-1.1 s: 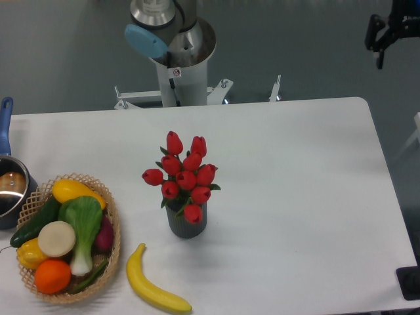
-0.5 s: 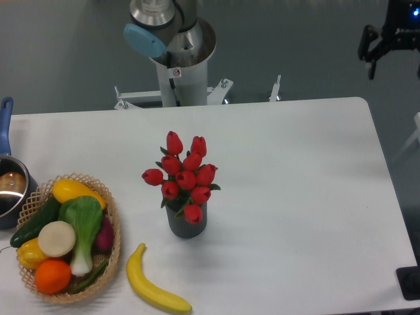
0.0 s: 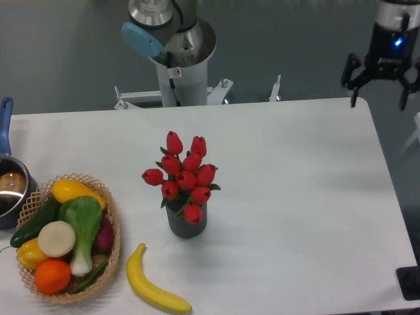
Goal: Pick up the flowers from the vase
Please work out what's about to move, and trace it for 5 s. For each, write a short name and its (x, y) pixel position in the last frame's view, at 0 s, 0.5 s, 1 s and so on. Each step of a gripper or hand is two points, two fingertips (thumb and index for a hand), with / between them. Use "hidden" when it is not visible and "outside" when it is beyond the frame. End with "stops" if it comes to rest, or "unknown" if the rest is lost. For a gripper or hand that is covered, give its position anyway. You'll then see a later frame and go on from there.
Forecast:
bouquet of red tulips: (183, 179) (183, 179) (183, 179) (183, 179) (183, 179) (182, 179) (180, 179) (179, 178) (180, 177) (180, 177) (185, 155)
gripper: (397, 108)/(351, 105) (361, 134)/(318, 129) (287, 174)/(248, 158) (246, 175)/(214, 153) (214, 179)/(183, 153) (202, 189)/(174, 162) (196, 197)/(169, 169) (193, 200)/(166, 171) (187, 197)/(174, 183) (188, 196)/(174, 182) (190, 180)/(172, 165)

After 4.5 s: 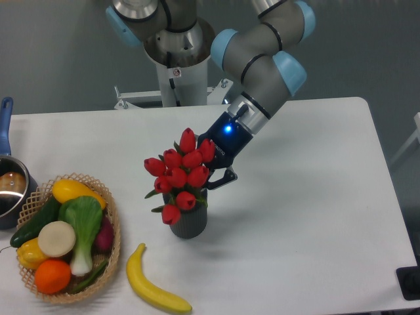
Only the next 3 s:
bouquet of red tulips: (180, 177) (185, 155) (189, 134) (192, 114) (217, 95) (292, 81) (348, 79)
yellow banana: (152, 287) (152, 287) (152, 287) (151, 286) (144, 290) (134, 304) (133, 313)
human hand: outside outside outside outside (170, 310)/(178, 295) (156, 312)/(164, 308) outside
gripper: (188, 196)/(174, 182) (190, 180)/(172, 165) (197, 162)/(177, 148) (206, 143)/(185, 130) (204, 123)/(180, 109) (311, 104)/(284, 99) (371, 109)/(346, 108)

